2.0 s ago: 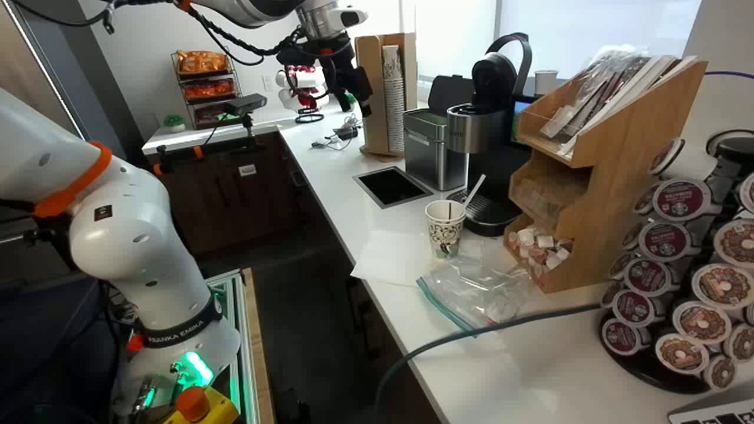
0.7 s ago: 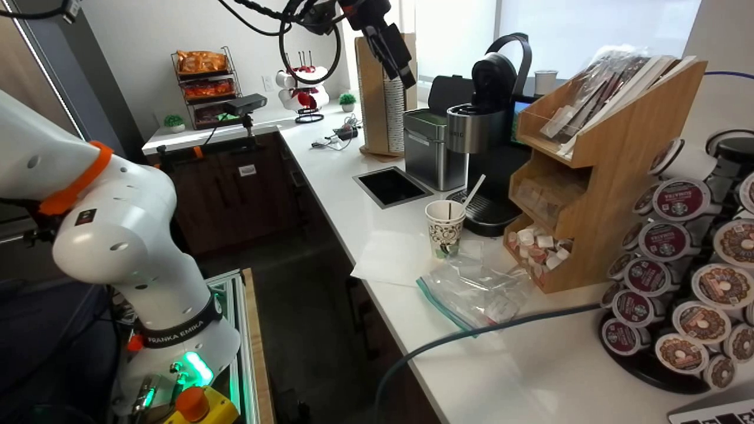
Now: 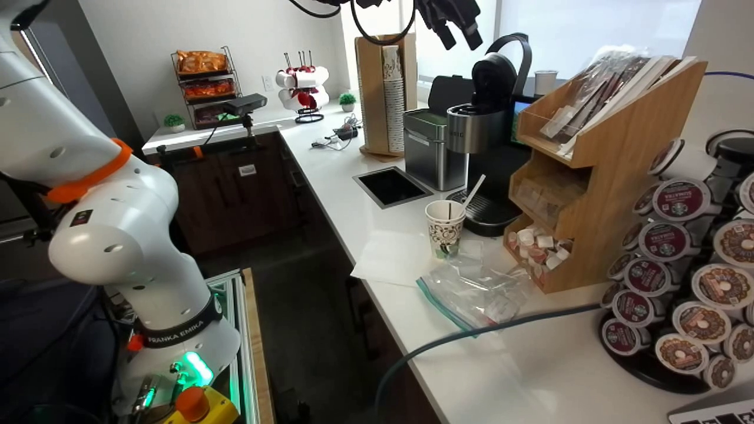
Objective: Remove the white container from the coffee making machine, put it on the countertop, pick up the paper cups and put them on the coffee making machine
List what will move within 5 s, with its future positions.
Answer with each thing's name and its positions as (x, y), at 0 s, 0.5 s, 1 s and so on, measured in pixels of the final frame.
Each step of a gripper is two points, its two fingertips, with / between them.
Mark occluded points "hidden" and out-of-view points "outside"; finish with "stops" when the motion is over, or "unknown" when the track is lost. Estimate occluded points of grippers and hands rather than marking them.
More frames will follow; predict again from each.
gripper: (478, 47)/(453, 48) (525, 39)/(494, 43) (545, 39)/(511, 43) (546, 40)/(512, 44) (548, 65)/(511, 66) (558, 64)/(519, 68) (556, 70)/(517, 73) (556, 71)/(519, 75) (560, 71)/(522, 75) (559, 76)/(531, 79) (560, 78)/(537, 80)

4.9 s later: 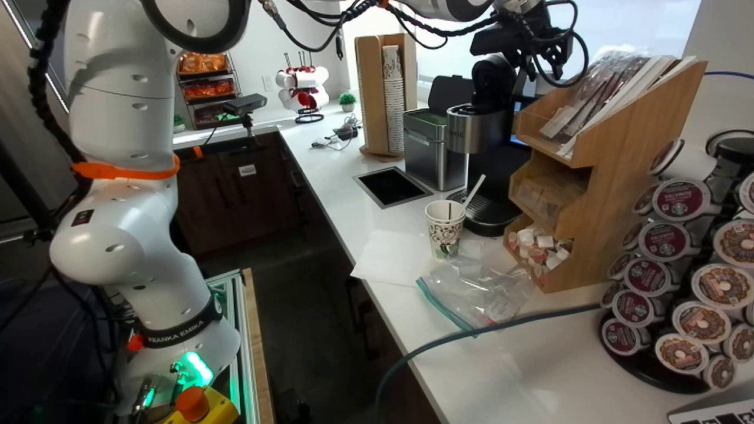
white coffee pod: (545, 82) (545, 82) (543, 80) (527, 85) (509, 92) (487, 108) (481, 131) (486, 167) (487, 208) (488, 253) (491, 273)
gripper: (560, 78)/(536, 80) (560, 78)/(538, 80) (557, 74)/(535, 76) (542, 73)/(522, 74) (521, 90)/(502, 89) (496, 104)/(478, 101) (487, 131)/(474, 123) (486, 171)/(480, 157) (481, 216)/(483, 197) (478, 276)/(487, 253) (480, 303)/(492, 279)

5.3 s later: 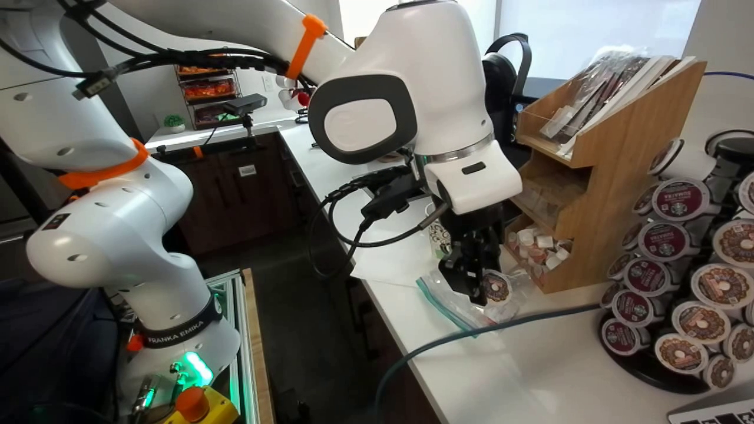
white coffee pod: (492, 287) (499, 308) (508, 352) (517, 370) (526, 382) (528, 390) (525, 395) stops
gripper: (480, 303)/(492, 279) (483, 320)/(500, 295) (488, 366)/(512, 343) (496, 387)/(521, 367) (508, 392)/(530, 373) (513, 400)/(535, 380) (510, 400)/(546, 368) (523, 391)/(563, 357) (522, 357)/(566, 320) (505, 320)/(547, 277) (483, 305)/(525, 257)

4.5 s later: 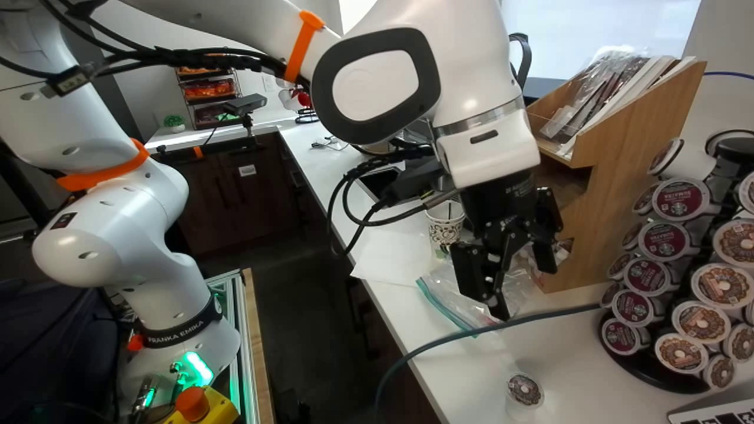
gripper: (504, 318)/(546, 275) (481, 304)/(523, 256) (471, 291)/(501, 242) (463, 274)/(479, 228) (451, 249)/(459, 211) (446, 228)/(444, 199) (446, 238)/(442, 211) (446, 243)/(441, 216) (446, 242)/(440, 214) (454, 244)/(448, 216) (451, 244)/(449, 230)

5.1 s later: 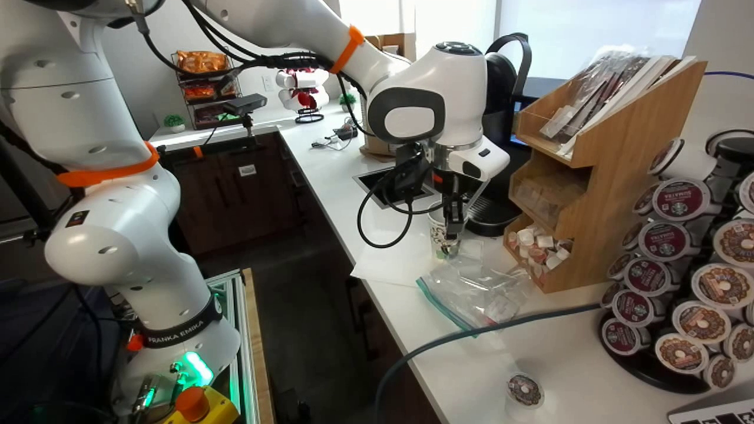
patterned paper cups: (447, 231) (458, 217) (470, 193) (472, 155) (481, 116) (490, 96) (499, 77) (504, 71) (510, 66) (515, 61) (520, 60)
gripper: (451, 240)/(449, 231) (460, 221)/(460, 219) (471, 195)/(471, 193) (471, 155)/(471, 153) (481, 116)/(481, 114) (486, 109)/(486, 108) (503, 63)/(502, 61) (508, 46)/(507, 45) (521, 47)/(520, 46) (523, 46)/(522, 45) (527, 43)/(526, 43)

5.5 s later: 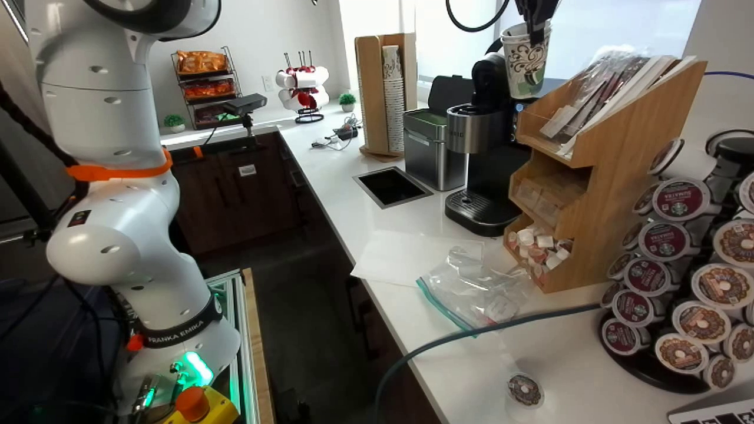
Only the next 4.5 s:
patterned paper cups: (525, 59) (529, 58) (533, 57) (534, 61) (536, 64) (543, 64) stops
gripper: (539, 44)/(537, 43) (542, 39)/(540, 38) (547, 38)/(545, 37) (549, 43)/(547, 42) (552, 44)/(550, 44) (561, 47)/(544, 41) (567, 45)/(538, 36) (568, 36)/(537, 28) (568, 26)/(537, 19) (561, 16)/(530, 10)

